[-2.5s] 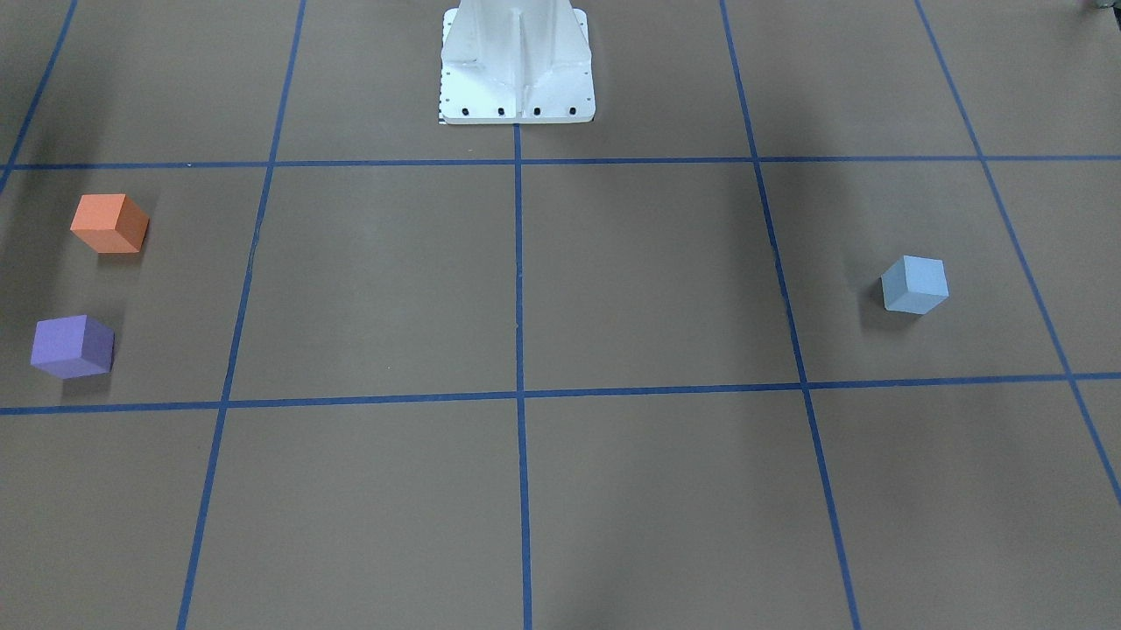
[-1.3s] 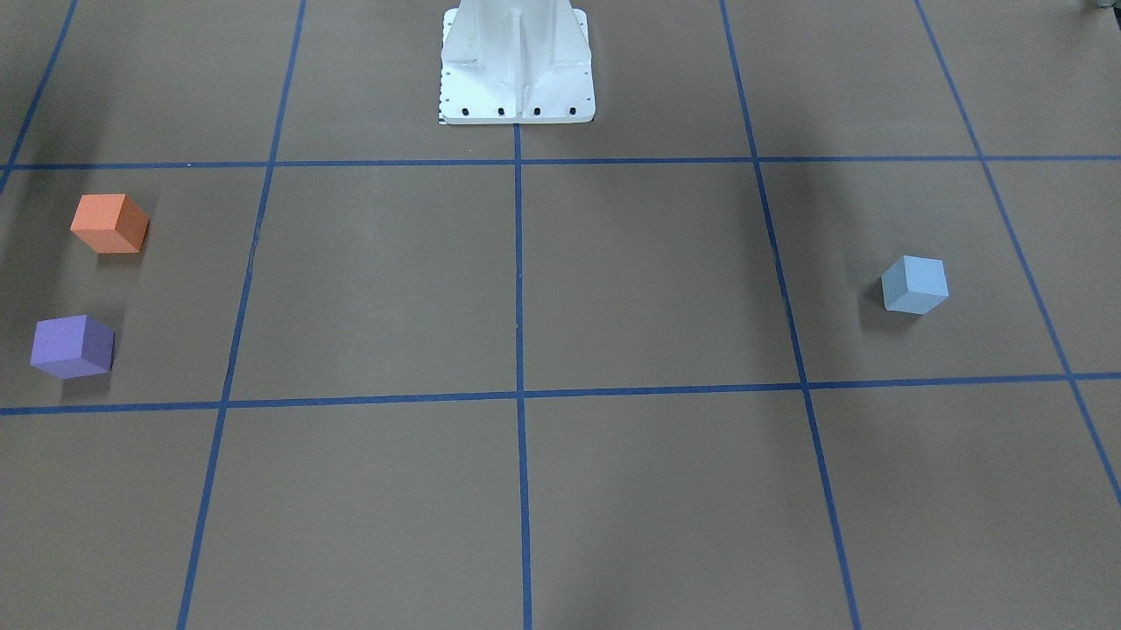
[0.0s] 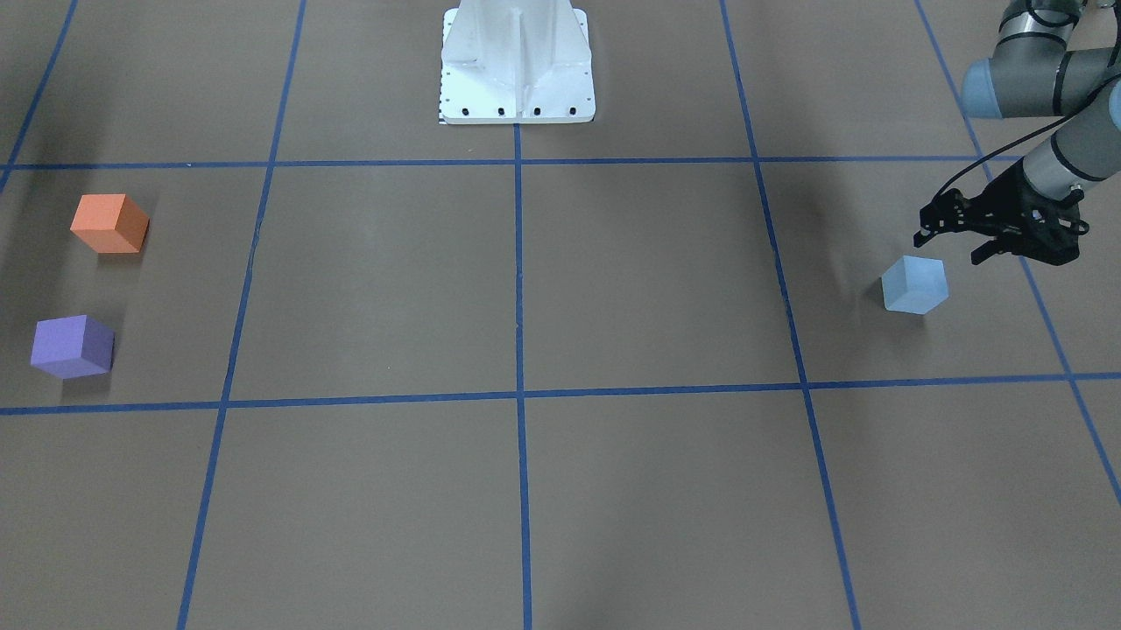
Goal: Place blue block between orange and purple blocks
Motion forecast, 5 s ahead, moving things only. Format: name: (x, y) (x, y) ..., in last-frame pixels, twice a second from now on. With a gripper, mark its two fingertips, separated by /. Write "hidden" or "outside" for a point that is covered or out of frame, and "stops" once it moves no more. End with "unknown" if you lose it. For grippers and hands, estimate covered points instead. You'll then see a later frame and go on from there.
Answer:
light blue block: (914, 285) (914, 285) (914, 285) (866, 288) (763, 295) (660, 302) (554, 294) (526, 290) stops
robot's left gripper: (971, 262)/(918, 245) (959, 273)/(904, 257) (944, 286)/(890, 274) (930, 294)/(893, 286) (886, 308)/(851, 302) (693, 301)/(657, 299) (564, 289)/(528, 290) (544, 283)/(498, 284) (572, 286)/(509, 278) (734, 313)/(667, 287) (973, 324)/(897, 298)
robot's right gripper: outside outside outside outside outside outside outside outside outside outside (3, 214)/outside

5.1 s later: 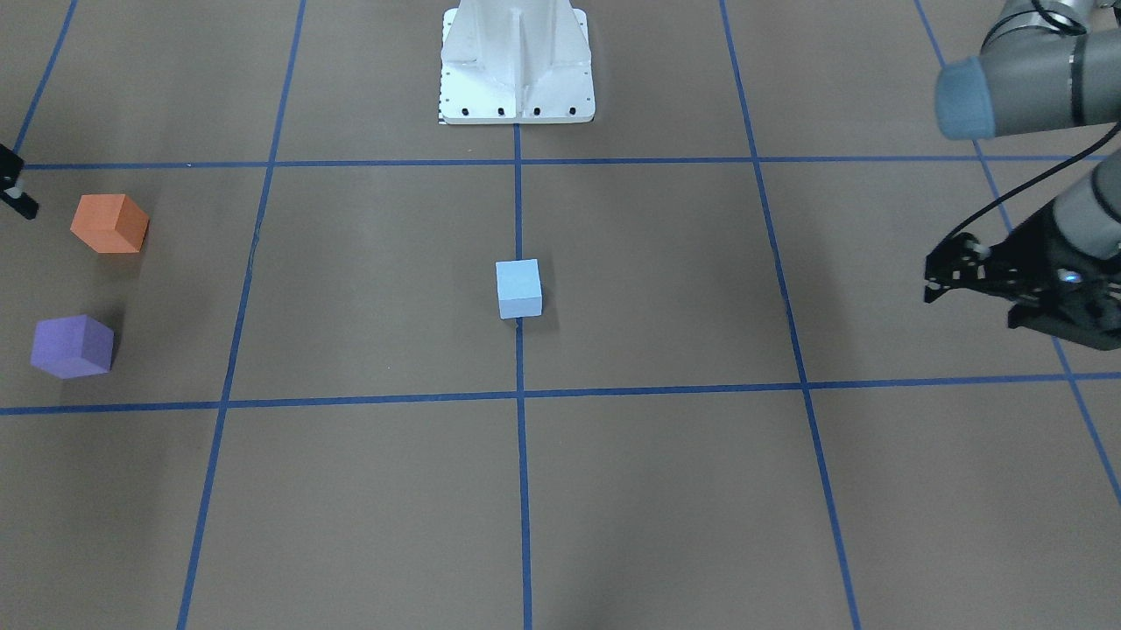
light blue block: (518, 289) (518, 289) (518, 289) (518, 289) (518, 289) (518, 289) (490, 295) (446, 299) (298, 285) (150, 270) (76, 269)
robot's left gripper: (1000, 320)/(924, 295) outside/(1079, 253) outside outside outside outside outside outside outside stops
robot's right gripper: (28, 216)/outside (277, 230)/(206, 247) (462, 230)/(394, 234) (534, 260)/(470, 262) (546, 278)/(484, 280) (544, 293)/(484, 295) (540, 299)/(503, 301) (467, 310)/(426, 313) (299, 300)/(253, 304) (156, 278)/(109, 282) (101, 267)/(56, 270)

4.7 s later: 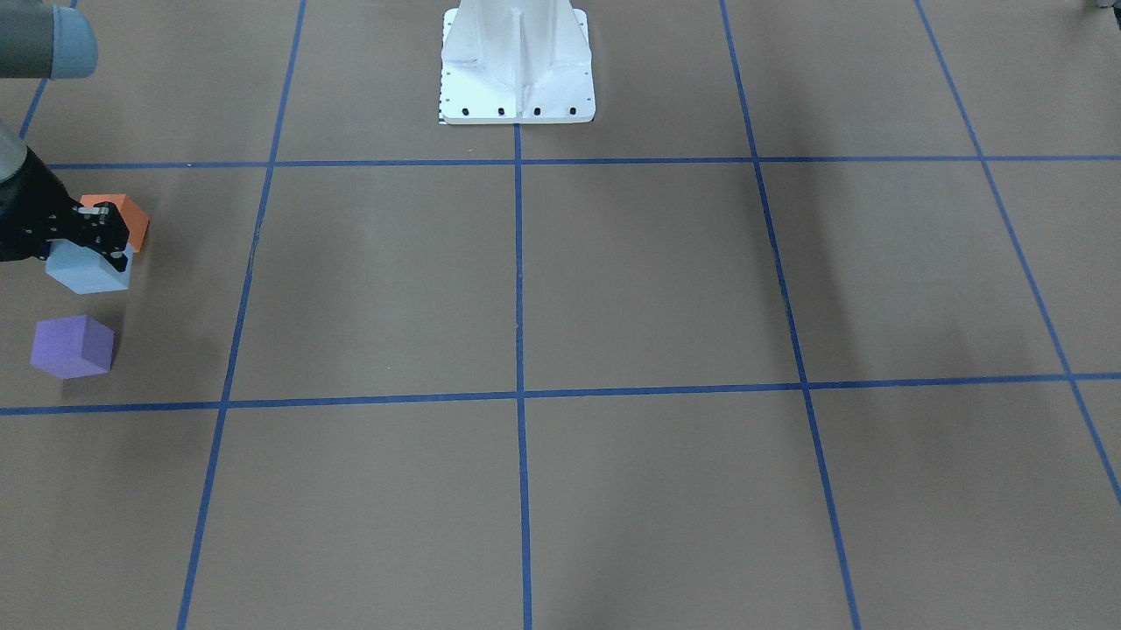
light blue block: (89, 264) (67, 272) (71, 280) (79, 284) (86, 285) stops
robot's right gripper: (123, 269)/(78, 273) (96, 275)/(53, 278) (94, 292)/(54, 294) (114, 290)/(69, 292) (122, 285)/(57, 289) (44, 279)/outside outside outside stops

